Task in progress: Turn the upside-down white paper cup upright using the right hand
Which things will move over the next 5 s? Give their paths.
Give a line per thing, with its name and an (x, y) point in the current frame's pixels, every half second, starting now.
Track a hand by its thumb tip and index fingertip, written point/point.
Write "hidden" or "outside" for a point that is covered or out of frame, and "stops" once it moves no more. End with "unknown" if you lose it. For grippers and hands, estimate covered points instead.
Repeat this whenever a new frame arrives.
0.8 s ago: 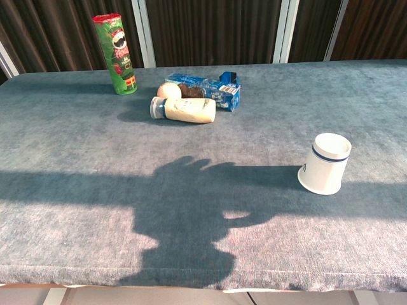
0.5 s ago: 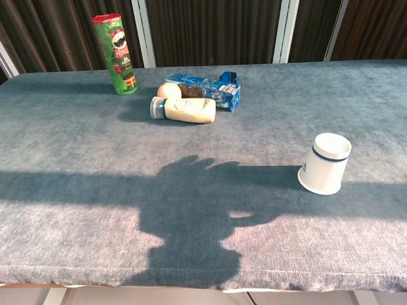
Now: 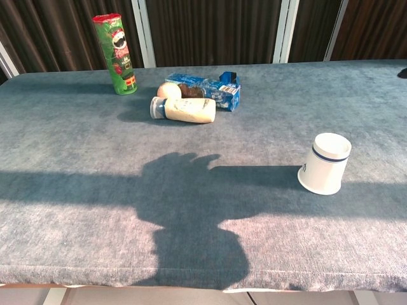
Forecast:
white paper cup: (325, 165) (325, 165) (325, 165) (325, 162) (328, 157) (320, 158) (317, 167) (323, 173) (329, 172) stops
right robot hand: (406, 152)/(397, 76) (376, 178)/(335, 106) (331, 167)/(301, 121) (327, 164)/(305, 137) (327, 155)/(311, 139) (325, 151)/(309, 139) (329, 159)/(304, 151) (342, 174)/(307, 153) (358, 183)/(315, 135) (359, 188)/(314, 138) (338, 193)/(307, 157)

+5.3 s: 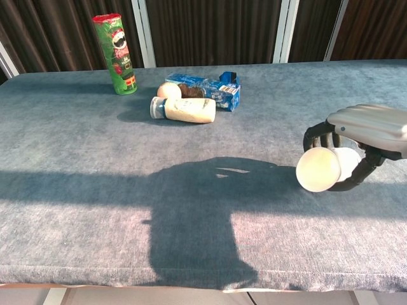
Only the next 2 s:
white paper cup: (327, 168) (320, 167) (327, 175) (334, 175) (335, 175)
right robot hand: (327, 189)/(306, 153) (321, 187)/(300, 152) (331, 191)/(298, 151) (350, 184)/(305, 124) (366, 172)/(317, 98)

